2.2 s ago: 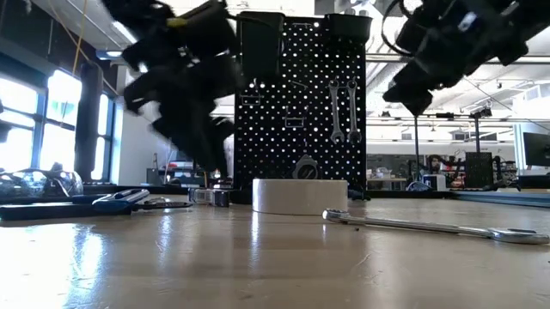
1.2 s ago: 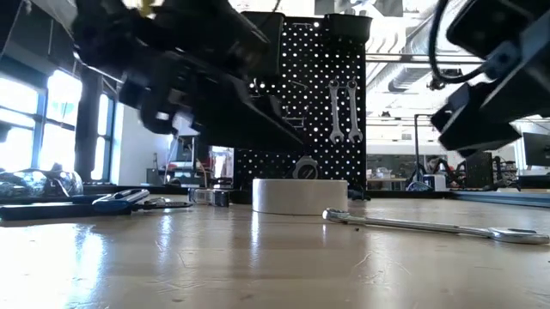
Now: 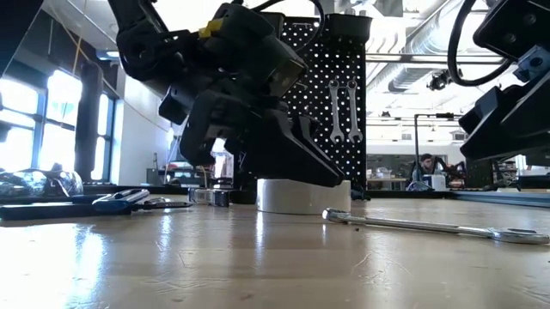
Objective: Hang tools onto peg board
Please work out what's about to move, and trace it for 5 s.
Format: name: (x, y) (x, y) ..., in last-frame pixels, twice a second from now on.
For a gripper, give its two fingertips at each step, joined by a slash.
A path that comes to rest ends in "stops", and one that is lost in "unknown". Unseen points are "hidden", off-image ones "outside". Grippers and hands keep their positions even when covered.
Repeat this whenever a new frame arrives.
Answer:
large silver wrench: (435, 227) (437, 227) (447, 227) (448, 227) (429, 224) (427, 224) (427, 224) (427, 224) (421, 207) stops
robot's left gripper: (341, 180)/(336, 182) (356, 214)/(354, 216) (355, 244)/(353, 246) (360, 235)/(358, 237) (363, 169)/(362, 169) (340, 199)/(337, 200) (341, 210)/(338, 211) (338, 223)/(336, 225) (330, 228)/(327, 229) stops
robot's right gripper: (500, 130)/(465, 151) (492, 130)/(460, 151) (515, 175)/(487, 190) (514, 178)/(484, 195) (507, 175)/(478, 192) (508, 176)/(479, 193) (510, 172)/(480, 191) (505, 168)/(475, 187) (505, 173)/(476, 190) (505, 174)/(476, 191) (443, 173)/(429, 189)

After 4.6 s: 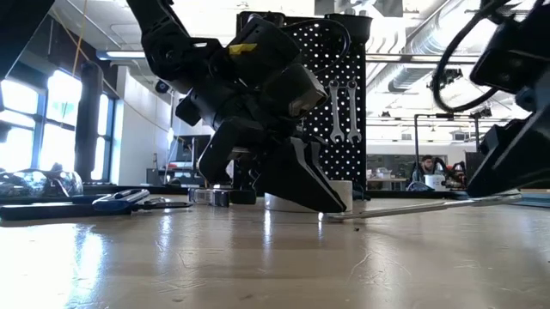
large silver wrench: (423, 207) (423, 207) (424, 210) (425, 202) (421, 147) (395, 80) (394, 59) (385, 65) (363, 94) (371, 100) (368, 93)
robot's left gripper: (329, 231)/(327, 232) (330, 230)/(328, 232) (331, 230)/(328, 232) (328, 209)/(325, 210) (309, 95)/(307, 95) (308, 69)/(307, 68) (295, 96)/(294, 96) (276, 98)/(275, 98) (273, 99)/(271, 98) stops
robot's right gripper: (492, 173)/(467, 190) (449, 189)/(434, 201) (462, 254)/(451, 246) (453, 241)/(451, 239) (424, 156)/(423, 155) (394, 92)/(395, 91) (389, 69)/(391, 67) (391, 69)/(394, 68) (366, 105)/(368, 105) (373, 112)/(375, 111) (378, 104)/(379, 103)

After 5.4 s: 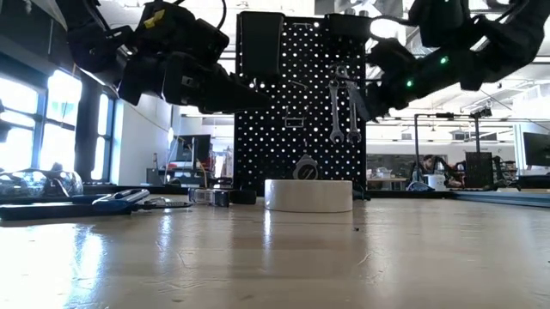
large silver wrench: (356, 94) (348, 100) (346, 102) (345, 108) (345, 110) (342, 112) (341, 112) stops
small silver wrench: (150, 203) (150, 203) (150, 203) (150, 203) (150, 203) (150, 203) (150, 203) (150, 203) (150, 203) (172, 205) (201, 207)
robot's left gripper: (271, 102)/(270, 102) (272, 103)/(270, 103) (272, 103)/(270, 103) (272, 103)/(270, 103) (272, 102)/(271, 101) (272, 102)/(271, 102) (270, 109)/(269, 108) (242, 129)/(239, 129) (168, 177)/(163, 176) (144, 207)/(139, 207) (209, 208)/(206, 208)
robot's right gripper: (360, 106)/(362, 105) (354, 108)/(356, 107) (351, 109)/(353, 108) (354, 114)/(356, 114) (352, 116)/(355, 116) (349, 122)/(354, 120) (347, 122)/(359, 117) (353, 119)/(366, 111) (351, 116)/(363, 109) (353, 117)/(364, 110) (355, 112)/(366, 106)

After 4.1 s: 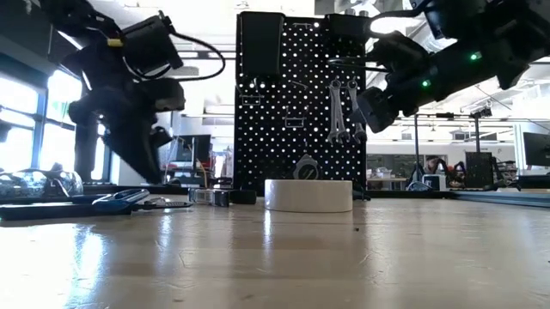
small silver wrench: (150, 203) (178, 205) (207, 207) (235, 209) (245, 209) (256, 210) (266, 210) (262, 210) (257, 209) stops
robot's left gripper: (157, 182)/(153, 181) (155, 216)/(151, 215) (217, 217)/(214, 218) (264, 213)/(261, 213) (279, 218)/(276, 218) (288, 227)/(285, 227) (291, 225)/(288, 226) (290, 225)/(287, 226) (282, 216)/(277, 217) stops
robot's right gripper: (352, 116)/(363, 109) (353, 116)/(364, 109) (355, 111)/(366, 105) (344, 109)/(350, 113) (324, 164)/(328, 169) (313, 187)/(318, 187) (319, 196)/(321, 195) (324, 218)/(326, 216) (321, 212)/(323, 211) (312, 190)/(315, 189) (308, 187)/(308, 187)

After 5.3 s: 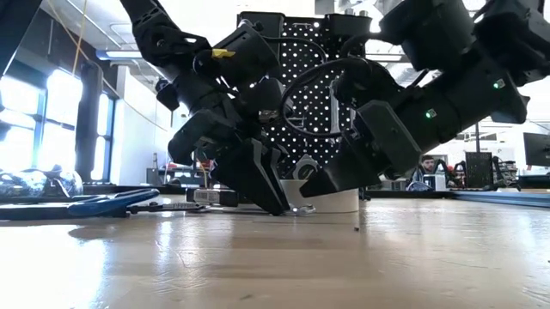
small silver wrench: (257, 209) (253, 206) (248, 202) (247, 201) (247, 201) (247, 201) (245, 200) stops
black marker with barcode label: (221, 197) (221, 197) (221, 197) (221, 197) (221, 197) (221, 197) (229, 198) (231, 198) (232, 198) (236, 198) (245, 199)
robot's left gripper: (284, 215)/(278, 216) (284, 213)/(278, 214) (276, 154)/(265, 151) (225, 172)/(219, 162) (203, 185)/(200, 170) (198, 202)/(199, 186) (213, 201)/(213, 181) (199, 213)/(198, 200) (192, 209)/(191, 194) (210, 202)/(208, 192) (199, 192)/(199, 192)
robot's right gripper: (305, 189)/(306, 189) (307, 215)/(308, 215) (310, 220)/(311, 220) (310, 220)/(311, 220) (309, 216)/(310, 216) (308, 215)/(308, 214) (307, 214)/(308, 213) (307, 212)/(308, 212) stops

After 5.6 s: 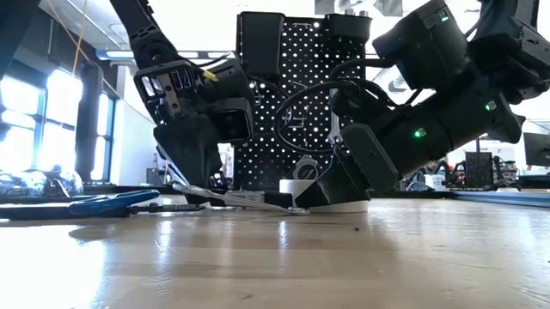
white tape roll: (324, 196) (320, 195) (316, 195) stops
small silver wrench: (241, 201) (241, 207) (241, 213) (240, 215) (240, 215) (239, 209) (238, 202) (234, 199) (232, 200) (233, 203) (230, 204)
robot's left gripper: (195, 194)/(194, 190) (205, 203)/(203, 172) (205, 220)/(209, 192) (213, 221)/(216, 194) (212, 222)/(214, 196) (211, 223)/(213, 196) (211, 223)/(213, 196) (211, 223)/(213, 196) (209, 224)/(211, 196) (200, 209)/(199, 205) (195, 206)/(195, 206)
robot's right gripper: (305, 208)/(306, 208) (305, 208)/(306, 207) (290, 195)/(291, 194) (297, 209)/(297, 209) (295, 186)/(296, 185) (285, 187)/(286, 187) (297, 202)/(298, 202) (297, 203)/(298, 203) (299, 204)/(301, 204) (299, 203)/(301, 204) (295, 197)/(297, 198)

